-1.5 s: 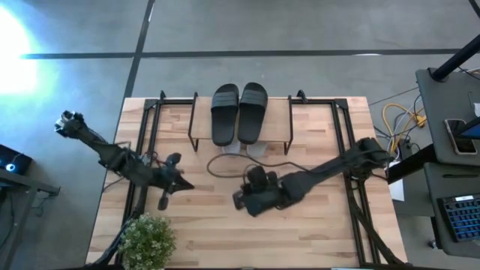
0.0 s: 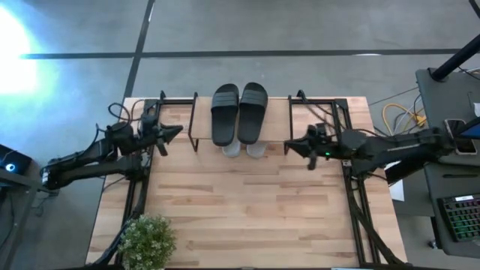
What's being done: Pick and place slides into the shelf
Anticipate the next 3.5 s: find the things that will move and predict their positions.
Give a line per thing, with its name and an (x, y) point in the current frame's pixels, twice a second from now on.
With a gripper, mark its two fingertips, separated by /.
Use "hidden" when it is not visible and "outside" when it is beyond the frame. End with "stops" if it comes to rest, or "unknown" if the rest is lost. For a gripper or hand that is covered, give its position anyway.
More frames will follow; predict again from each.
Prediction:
robot's left gripper: (183, 126)/(183, 126) (175, 136)/(175, 136) (183, 140)/(183, 140) (187, 140)/(187, 140) stops
robot's right gripper: (282, 143)/(282, 143) (308, 144)/(308, 144) (309, 148)/(309, 148) (308, 148)/(308, 148) (303, 153)/(303, 153) stops

